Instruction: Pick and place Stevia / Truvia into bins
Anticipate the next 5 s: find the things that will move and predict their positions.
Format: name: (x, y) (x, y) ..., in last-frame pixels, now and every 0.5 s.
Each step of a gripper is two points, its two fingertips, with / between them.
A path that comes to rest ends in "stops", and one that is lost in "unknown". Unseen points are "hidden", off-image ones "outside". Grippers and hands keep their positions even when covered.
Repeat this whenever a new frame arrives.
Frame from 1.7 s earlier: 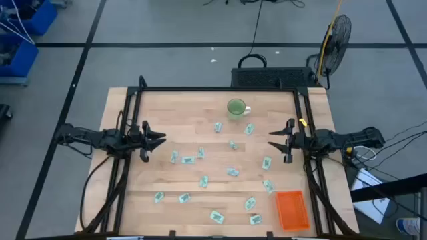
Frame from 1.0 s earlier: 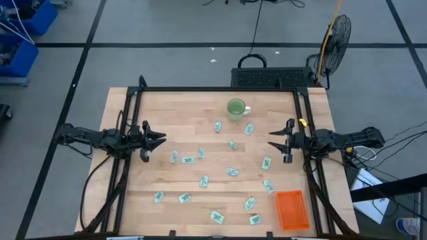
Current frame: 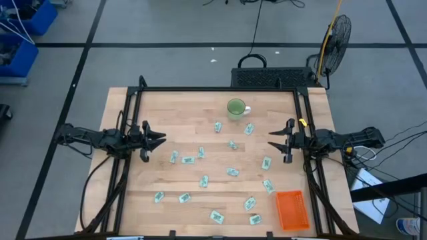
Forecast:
robot's left gripper: (166, 136)/(166, 140) (166, 136)/(166, 140) (166, 136)/(166, 140) (166, 135)/(166, 140) (164, 128)/(165, 132) (163, 125)/(164, 129) (176, 131)/(178, 136) (179, 137)/(181, 142) (179, 134)/(181, 138) (179, 121)/(181, 125) (176, 112)/(178, 117)
robot's right gripper: (267, 144)/(268, 136) (267, 144)/(268, 136) (267, 144)/(268, 136) (267, 144)/(268, 136) (267, 144)/(268, 136) (267, 144)/(268, 136) (267, 144)/(268, 136) (268, 143)/(268, 136) (268, 139)/(269, 132) (256, 140)/(258, 133) (234, 124)/(236, 117)

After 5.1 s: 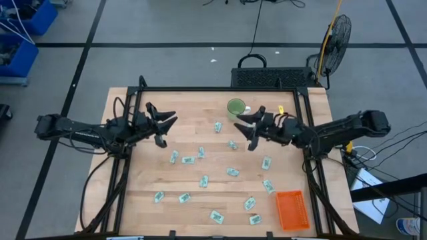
green and white sweetener packet: (233, 145) (233, 145) (233, 145) (233, 145) (233, 145) (233, 145) (233, 145) (233, 145) (243, 160) (280, 191) (290, 199)
robot's left gripper: (176, 113)/(178, 117) (170, 107)/(171, 112) (166, 100)/(168, 104) (171, 103)/(174, 108) (177, 111)/(179, 115) (182, 123)/(184, 127) (182, 120)/(183, 125) stops
robot's right gripper: (235, 122)/(237, 116) (238, 125)/(239, 120) (239, 126)/(239, 121) (237, 129)/(237, 124) (235, 148)/(237, 141) (233, 165)/(234, 158) (232, 149)/(234, 142) (234, 145)/(235, 142) (237, 157)/(237, 157) (289, 197)/(289, 197) (302, 205)/(303, 205)

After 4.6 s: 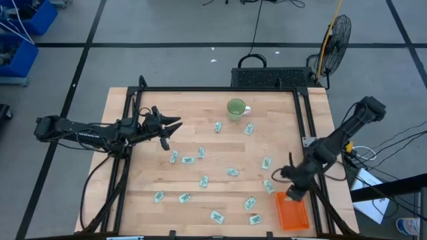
robot's left gripper: (181, 118)/(183, 123) (180, 117)/(182, 121) (180, 116)/(182, 121) (180, 115)/(181, 120) (178, 113)/(180, 118) (177, 108)/(179, 113) stops
robot's right gripper: (296, 200)/(296, 200) (301, 205)/(301, 205) (297, 206)/(299, 204) (279, 200)/(279, 198) (252, 146)/(253, 141) (246, 137)/(248, 130) (248, 133)/(249, 127) (252, 129)/(252, 129) (253, 129)/(253, 129) (255, 133)/(256, 129) (253, 130)/(255, 124)

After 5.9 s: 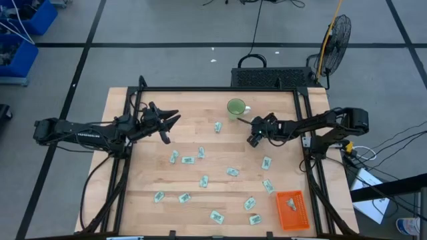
green and white sweetener packet: hidden (254, 125) (268, 180) hidden (292, 217) stops
robot's left gripper: (179, 111)/(181, 115) (179, 111)/(181, 115) (179, 111)/(181, 115) (179, 111)/(181, 115) (178, 109)/(180, 113) (180, 113)/(182, 117) (189, 123)/(191, 128) (213, 131)/(214, 136) (218, 130)/(219, 134) (215, 128)/(215, 132) (219, 129)/(220, 133)
robot's right gripper: (260, 131)/(263, 128) (257, 131)/(257, 131) (253, 164)/(253, 164) (293, 212)/(293, 212) (295, 210)/(296, 209) (286, 211)/(287, 209) (265, 172)/(263, 168) (256, 141)/(257, 136) (256, 137)/(259, 129) stops

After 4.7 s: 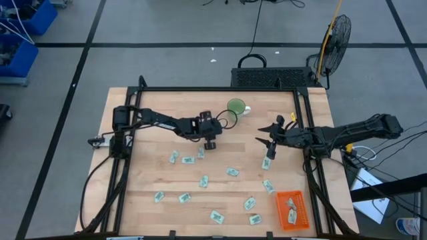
green and white sweetener packet: hidden hidden hidden hidden hidden hidden hidden (236, 144) (237, 141) (237, 141) (250, 159)
robot's left gripper: (215, 127)/(216, 132) (220, 129)/(221, 134) (220, 126)/(221, 131) (220, 127)/(221, 131) (221, 126)/(222, 130) (220, 125)/(220, 125) (233, 139)/(233, 139) (234, 144)/(234, 144) (234, 140)/(234, 140) (234, 140)/(234, 142) (233, 136)/(233, 141)
robot's right gripper: (256, 137)/(258, 130) (256, 137)/(258, 130) (256, 137)/(258, 130) (256, 137)/(258, 130) (256, 137)/(258, 130) (256, 137)/(258, 130) (250, 144)/(251, 136) (238, 147)/(238, 139) (235, 147)/(235, 141) (235, 142)/(235, 142) (239, 149)/(239, 149)

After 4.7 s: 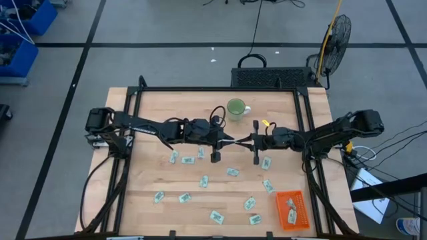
green and white sweetener packet: (237, 141) (259, 170) (276, 191) (284, 198) stops
green and white sweetener packet: (266, 163) (266, 163) (266, 163) (266, 163) (266, 163) (266, 165) (266, 166) (270, 172) (280, 185) (291, 197) (293, 200)
robot's left gripper: (234, 139)/(234, 142) (229, 133)/(230, 138) (222, 126)/(223, 131) (221, 128)/(222, 133) (216, 125)/(217, 130) (208, 125)/(208, 130) (207, 126)/(208, 131) (206, 127)/(207, 132) (203, 132)/(203, 137) (201, 134)/(201, 139) (192, 139)/(192, 143)
robot's right gripper: (235, 142)/(235, 142) (249, 157)/(249, 156) (286, 195)/(286, 195) (290, 200)/(291, 197) (280, 184)/(281, 180) (266, 159)/(267, 153) (266, 161)/(267, 158) (264, 168)/(264, 168) (293, 197)/(293, 197) (297, 199)/(299, 198) (292, 196)/(294, 194)

